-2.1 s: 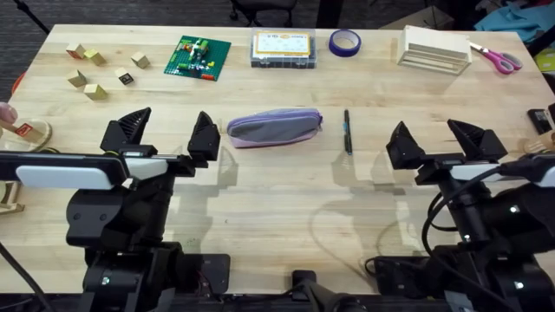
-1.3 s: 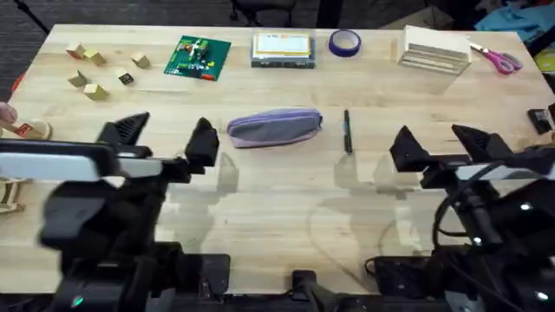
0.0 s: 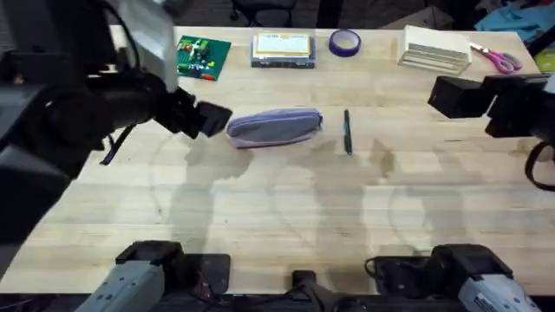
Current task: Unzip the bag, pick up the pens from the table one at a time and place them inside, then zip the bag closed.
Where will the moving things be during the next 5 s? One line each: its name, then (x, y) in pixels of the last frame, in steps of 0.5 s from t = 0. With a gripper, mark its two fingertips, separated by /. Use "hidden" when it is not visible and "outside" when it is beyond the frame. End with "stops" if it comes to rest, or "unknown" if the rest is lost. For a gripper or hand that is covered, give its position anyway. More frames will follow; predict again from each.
robot's left gripper: (183, 75)/(222, 103) (205, 82)/(226, 119) (223, 96)/(238, 128) (229, 110)/(242, 137) (235, 108)/(246, 137) (247, 122)/(248, 125) stops
robot's right gripper: (443, 78)/(504, 77) (441, 80)/(501, 79) (441, 80)/(501, 79) (441, 79)/(501, 78) (441, 79)/(501, 78) (441, 81)/(501, 79) (414, 84)/(465, 79) (388, 79)/(432, 62) (374, 94)/(408, 66) (348, 111)/(366, 77) (341, 115)/(357, 82)

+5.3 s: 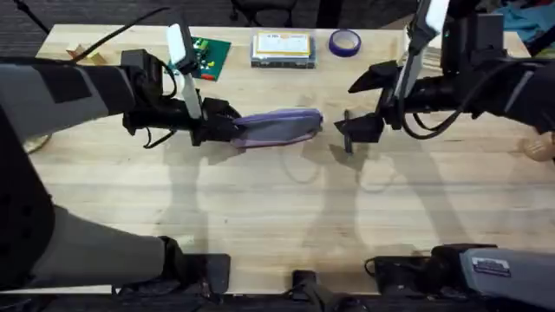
purple and grey pencil pouch: (276, 127) (276, 127) (276, 127) (276, 127) (276, 126) (278, 122) (281, 119) (274, 120) (260, 126) (263, 136) (280, 146)
robot's right gripper: (335, 120)/(349, 88) (322, 131)/(330, 98) (317, 130)/(323, 100) (319, 117)/(319, 116) (321, 110)/(321, 110) (323, 101)/(323, 101) (327, 93)/(327, 93) (302, 103)/(302, 103) (254, 121)/(254, 121) (257, 117)/(257, 106) (301, 80)/(316, 4)

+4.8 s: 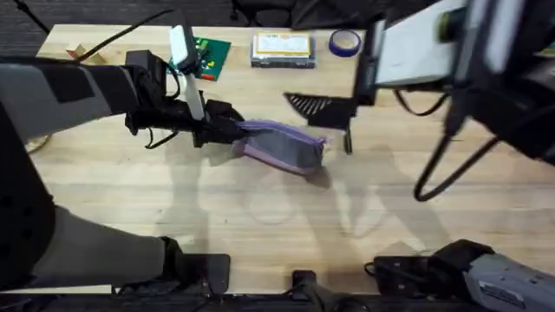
robot's right gripper: (287, 91)/(294, 27) (305, 91)/(318, 19) (321, 123)/(332, 66) (348, 145)/(353, 93) (341, 153)/(338, 105) (341, 148)/(338, 107) (330, 147)/(325, 112) (322, 146)/(317, 120) (319, 140)/(317, 131) (321, 139)/(320, 136) (322, 136)/(322, 135)

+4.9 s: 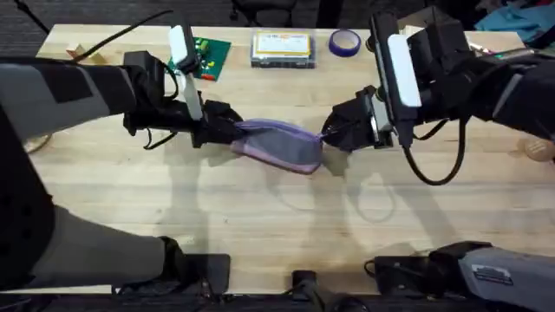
purple and grey pencil pouch: (277, 145) (276, 144) (274, 143) (274, 139) (276, 131) stops
robot's right gripper: (322, 135)/(322, 135) (320, 133)/(320, 133) (305, 134)/(305, 134) (302, 121)/(302, 121) (312, 102)/(312, 102) (295, 101)/(295, 100) (301, 90)/(301, 90) (319, 82)/(319, 82) (313, 85)/(329, 83) (306, 94)/(334, 90) (300, 95)/(334, 84)

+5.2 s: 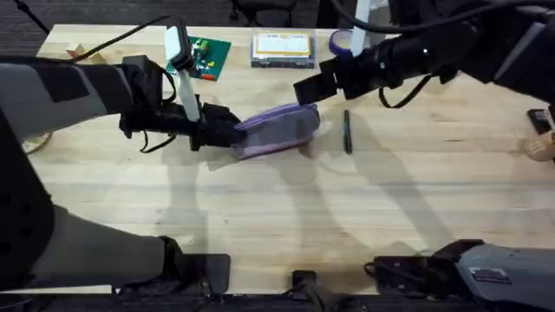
purple and grey pencil pouch: (276, 131) (276, 131) (276, 131) (276, 131) (275, 130) (274, 137) (272, 146) (272, 152) stops
robot's left gripper: (249, 130)/(249, 130) (249, 130)/(249, 130) (249, 130)/(249, 130) (249, 129)/(249, 130) (249, 130)/(249, 130) (247, 130)/(247, 130) (246, 130)/(246, 130) (247, 129)/(247, 129) (246, 115)/(256, 143) (246, 119)/(255, 150) (235, 116)/(243, 155)
robot's right gripper: (300, 93)/(333, 81) (292, 95)/(324, 87) (299, 97)/(310, 95) (302, 97)/(303, 97) (296, 93)/(296, 93) (248, 104)/(248, 104) (222, 117)/(222, 117) (215, 117)/(251, 105) (242, 105)/(280, 89) (260, 131)/(289, 106) (275, 122)/(275, 122)

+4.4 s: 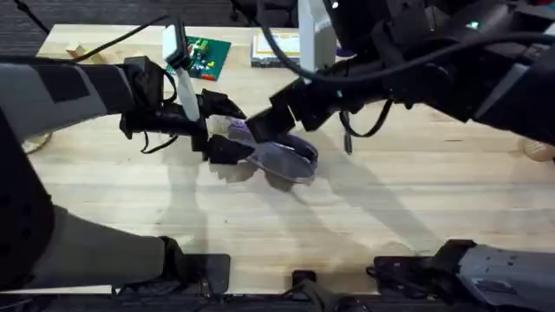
robot's left gripper: (247, 116)/(256, 144) (235, 115)/(243, 155) stops
robot's right gripper: (254, 124)/(288, 101) (275, 119)/(275, 119) (272, 131)/(272, 131) (262, 138)/(269, 131) (256, 147)/(279, 121) (314, 99)/(348, 83) (355, 95)/(394, 89) (344, 102)/(383, 102) (329, 117)/(364, 115) (340, 115)/(347, 115) (345, 104)/(346, 104)

